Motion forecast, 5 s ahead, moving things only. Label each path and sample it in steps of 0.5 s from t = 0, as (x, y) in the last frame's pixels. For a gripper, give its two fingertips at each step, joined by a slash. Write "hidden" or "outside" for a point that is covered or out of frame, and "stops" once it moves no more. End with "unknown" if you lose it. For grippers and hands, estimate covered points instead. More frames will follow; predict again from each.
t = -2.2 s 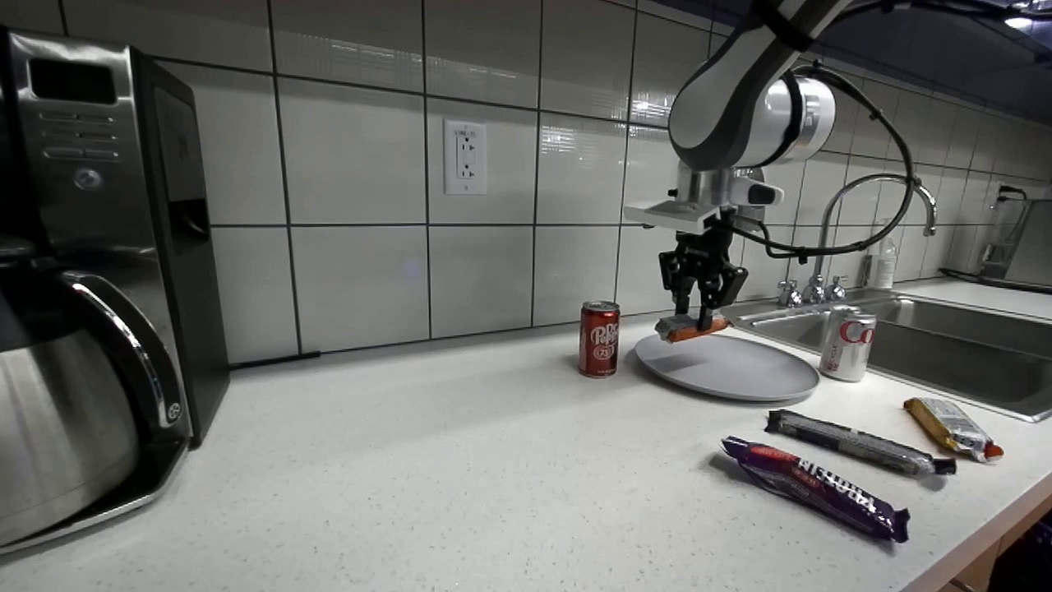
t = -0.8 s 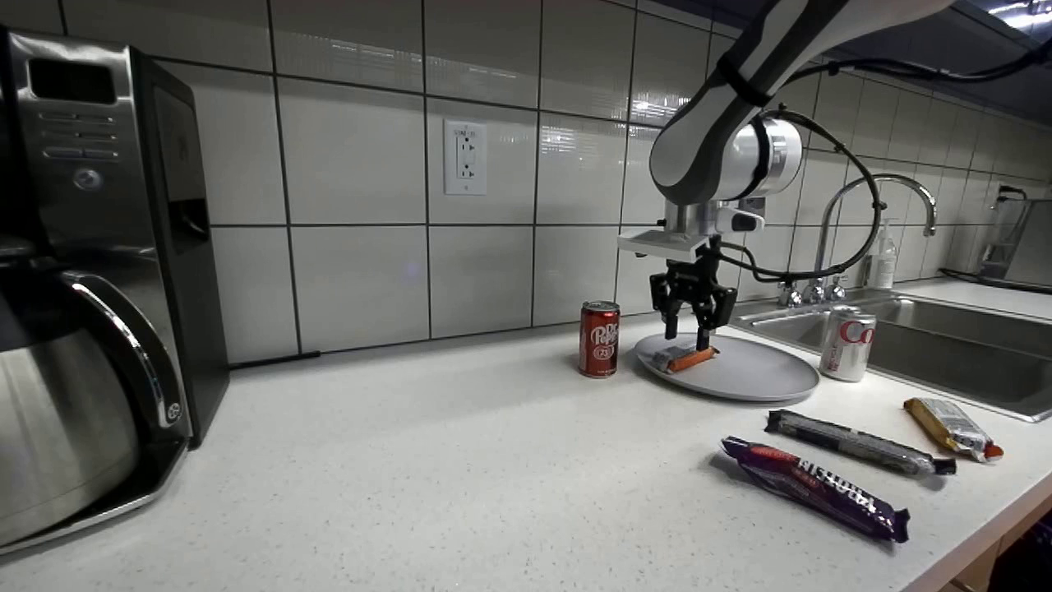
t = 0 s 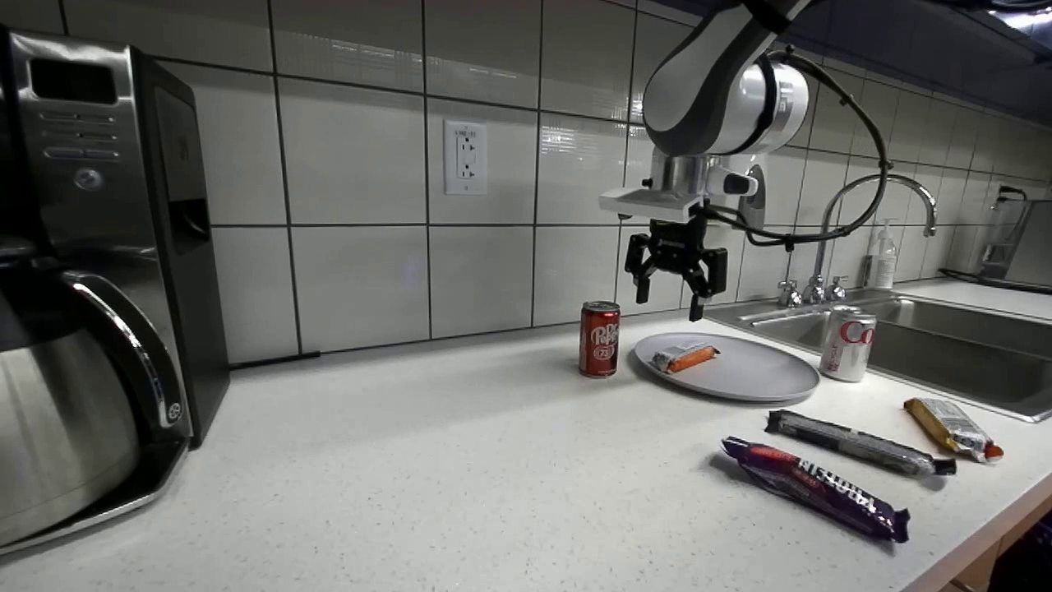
gripper: (694, 320)/(643, 304) (711, 314)/(651, 298) (729, 325)/(653, 313) (766, 345)/(683, 344) (797, 356)/(715, 363) (793, 356)/(712, 364) (788, 361)/(718, 380) (787, 379)/(721, 401) (785, 404)/(719, 425) (802, 441)/(736, 467) (809, 455)/(744, 482)

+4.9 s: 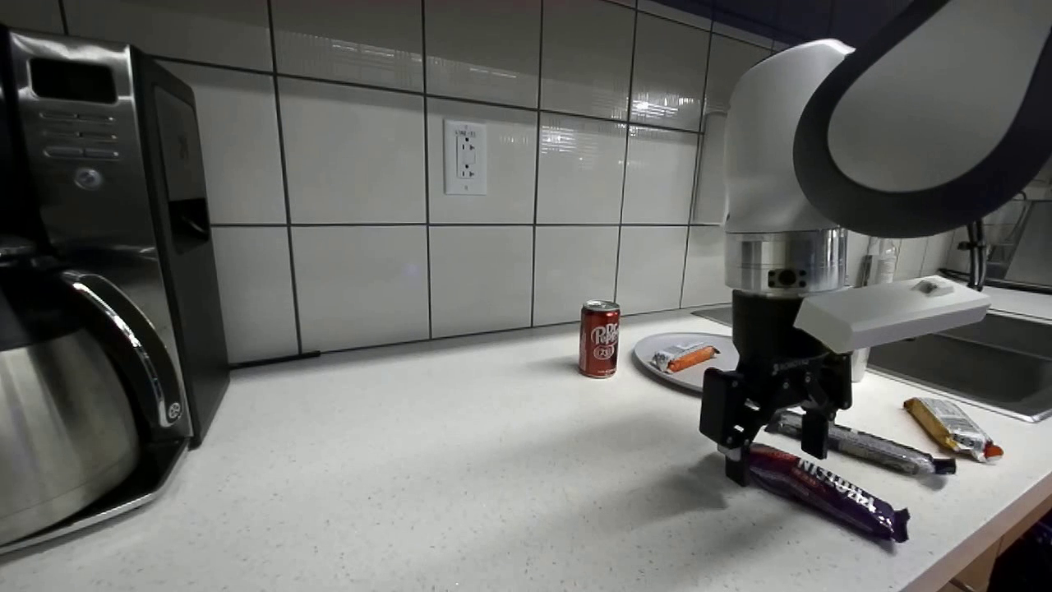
purple protein bar: (815, 487) (808, 481) (800, 476) (791, 464) (777, 425) (763, 387) (750, 360) (739, 354) (730, 349) (726, 358) (722, 367)
gripper: (807, 453)/(742, 481) (802, 466)/(759, 486) (786, 476)/(775, 481) (773, 453)/(762, 457) (755, 395)/(743, 397) (756, 362)/(744, 362) (751, 358)/(739, 357) (742, 355)/(730, 354) (743, 347)/(731, 345) (748, 363)/(737, 362) (733, 376)/(722, 375)

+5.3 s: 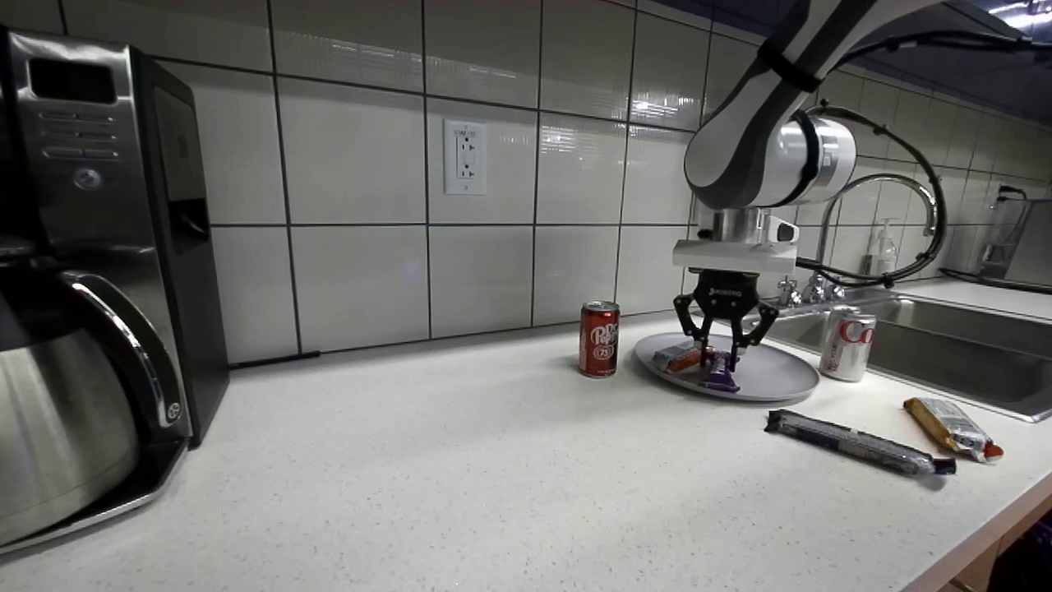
gripper: (731, 370)/(706, 366) (739, 356)/(679, 348) (759, 342)/(692, 335) (800, 340)/(726, 337) (823, 346)/(751, 351) (836, 355)/(776, 369) (837, 355)/(778, 370) (837, 356)/(778, 370) (835, 362)/(775, 377) (830, 367)/(779, 384) (834, 370)/(803, 393)

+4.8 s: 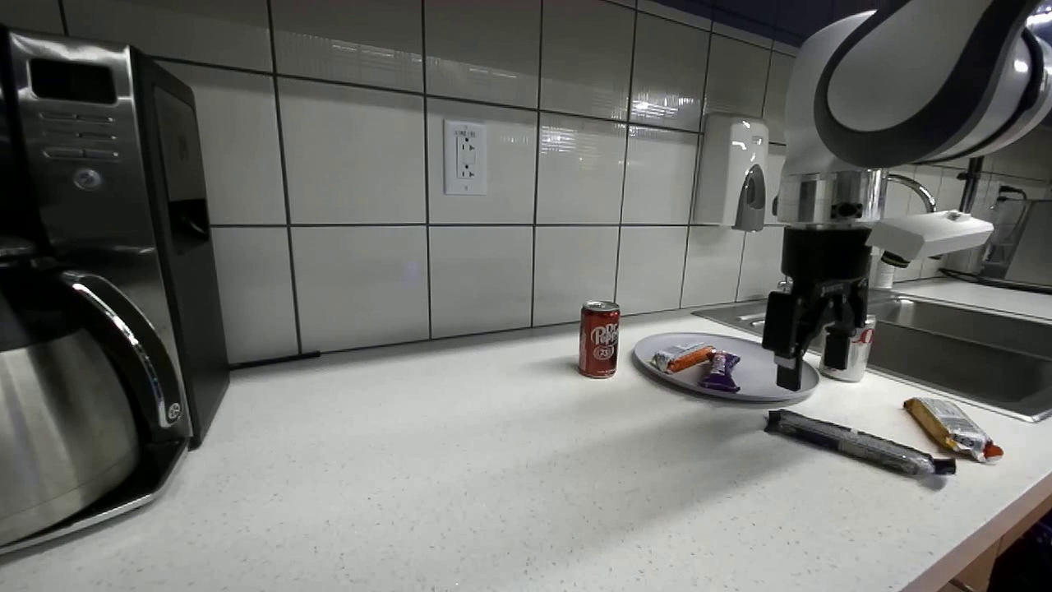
long black snack bar: (858, 444) (858, 444) (858, 444) (858, 444) (861, 443) (849, 422) (836, 399) (821, 371) (807, 343) (797, 333) (791, 335)
gripper: (831, 367)/(792, 388) (837, 380)/(814, 405) (839, 402)/(823, 430) (839, 412)/(824, 442) (835, 428)/(827, 445) (833, 432)/(828, 443) (818, 403)/(811, 412) (801, 364)/(793, 372) (790, 331)/(782, 337) (781, 325)/(773, 331) (780, 330)/(772, 336)

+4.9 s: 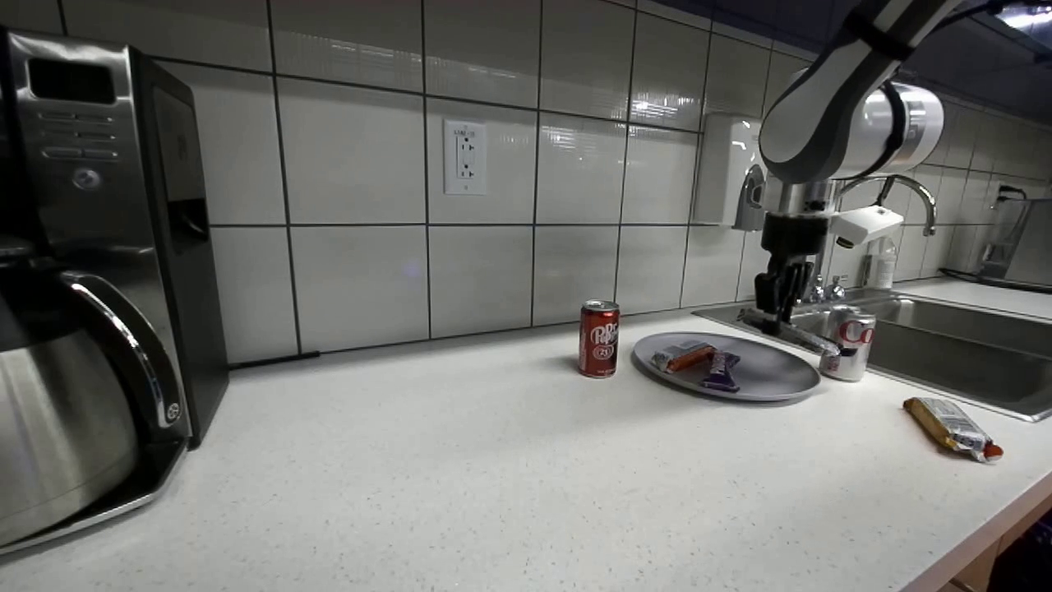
long black snack bar: (792, 334) (780, 343) (769, 350) (763, 358) stops
gripper: (780, 329)/(772, 335) (771, 338)/(763, 344) (755, 345)/(748, 351) (752, 334)/(736, 345) (750, 314)/(725, 325) (762, 288)/(737, 298) (791, 275)/(759, 283) (797, 275)/(765, 283) (811, 281)/(771, 287) (868, 286)/(815, 292) (926, 309)/(860, 312)

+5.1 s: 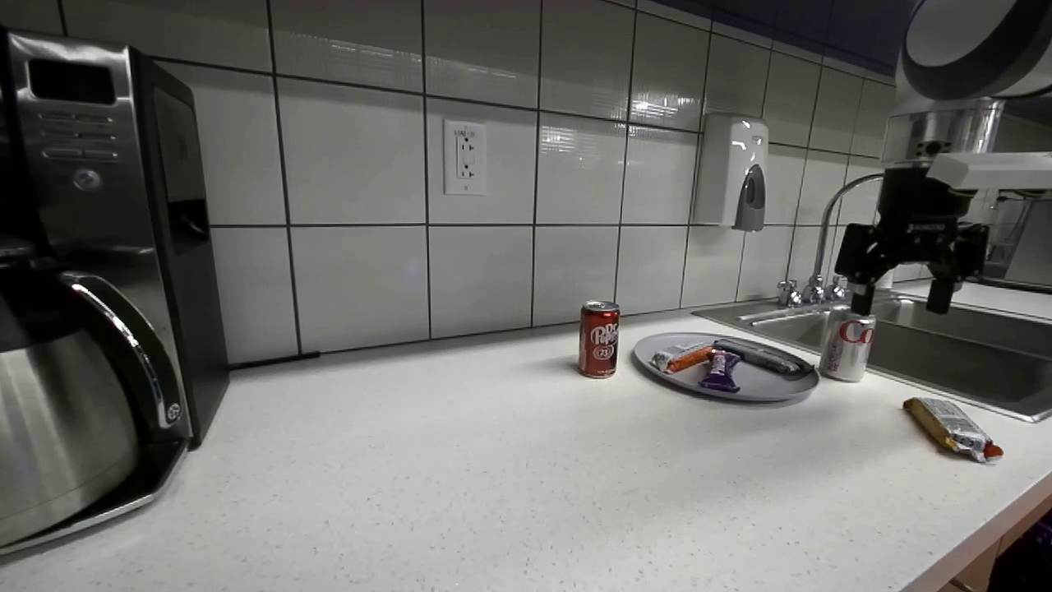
yellow and silver snack bar: (952, 428) (952, 428) (952, 428) (952, 428) (953, 428) (959, 429) (964, 430) (952, 416) (918, 382) (873, 358) (847, 344)
gripper: (932, 312)/(865, 315) (980, 342)/(905, 345) (999, 359)/(921, 363) (991, 392)/(911, 395) (994, 410)/(914, 413) (995, 420)/(922, 424) (978, 428)/(942, 430) (971, 419)/(936, 421) (931, 377)/(899, 380) (886, 349)/(856, 352) (840, 343)/(813, 345)

